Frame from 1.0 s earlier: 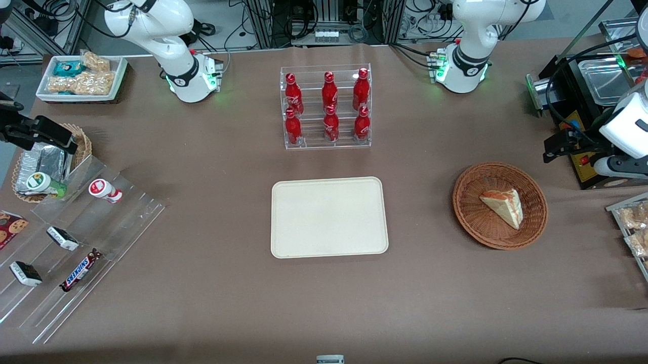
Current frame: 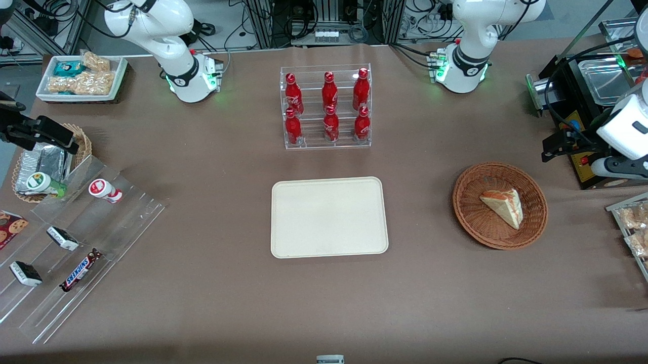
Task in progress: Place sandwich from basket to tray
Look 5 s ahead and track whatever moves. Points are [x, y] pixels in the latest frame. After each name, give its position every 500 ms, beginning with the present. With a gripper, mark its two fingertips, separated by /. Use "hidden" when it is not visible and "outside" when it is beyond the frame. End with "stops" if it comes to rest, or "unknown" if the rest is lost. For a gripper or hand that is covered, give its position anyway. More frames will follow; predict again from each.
triangular sandwich: [504, 206] [504, 206] [504, 206] [504, 206] [504, 206] [504, 206] [489, 207] [438, 211] [383, 216] [343, 215] [331, 216]
gripper: [545, 158]/[587, 161] [533, 173]/[572, 175] [514, 188]/[546, 185] [509, 198]/[533, 183] [508, 209]/[522, 188] [504, 206]/[509, 196] [504, 204]/[507, 200] [433, 204]/[436, 201] [381, 209]/[385, 208] [341, 206]/[345, 205] [331, 206]/[335, 205]

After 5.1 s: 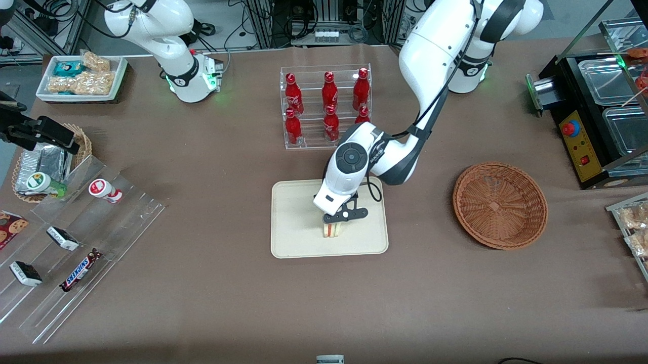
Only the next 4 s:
gripper: [330, 206]/[335, 206] [322, 203]/[342, 200] [346, 198]/[378, 191] [412, 213]/[444, 202] [491, 201]/[525, 194] [537, 177]/[574, 172] [536, 169]/[575, 166] [536, 161]/[577, 160] [537, 159]/[579, 163]

